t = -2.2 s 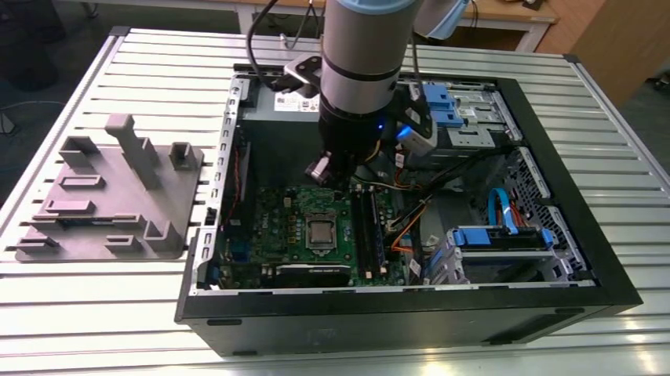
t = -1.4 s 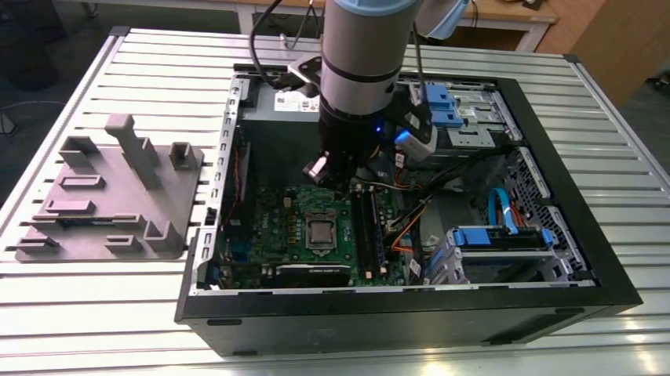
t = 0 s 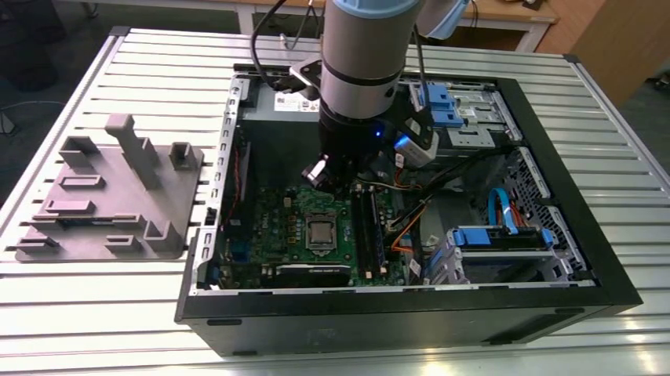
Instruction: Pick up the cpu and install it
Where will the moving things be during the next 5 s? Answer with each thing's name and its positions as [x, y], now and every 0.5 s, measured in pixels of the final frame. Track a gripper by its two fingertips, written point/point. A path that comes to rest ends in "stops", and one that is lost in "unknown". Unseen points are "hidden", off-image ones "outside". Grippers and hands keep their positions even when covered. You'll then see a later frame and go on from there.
gripper: [344, 198]/[344, 199] [344, 200]/[344, 200] [344, 204]/[344, 204] [345, 206]/[344, 206] [345, 207]/[345, 207] [345, 209]/[345, 209] [345, 211]/[345, 211] [345, 212]/[345, 212] [345, 213]/[345, 213] [345, 215]/[345, 215] [345, 219]/[345, 219]

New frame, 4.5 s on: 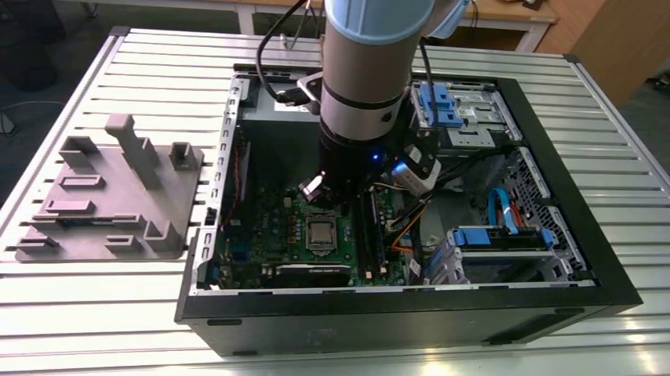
gripper: [345, 215]/[345, 215] [345, 219]/[345, 219] [345, 222]/[345, 222] [345, 223]/[345, 223] [345, 225]/[345, 225] [344, 227]/[344, 227] [345, 231]/[345, 231] [345, 235]/[345, 235] [346, 238]/[346, 238] [346, 241]/[346, 241] [347, 244]/[346, 244]

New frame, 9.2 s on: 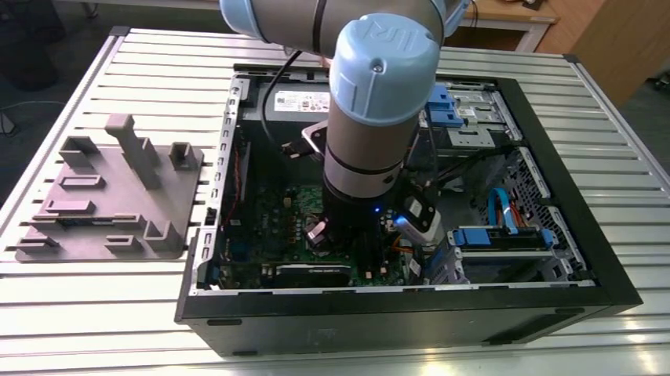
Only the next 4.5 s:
gripper: [348, 251]/[348, 251] [350, 253]/[349, 253] [351, 252]/[351, 253] [351, 251]/[351, 251] [352, 245]/[352, 245] [353, 243]/[353, 243] [350, 239]/[350, 239] [343, 236]/[343, 236] stops

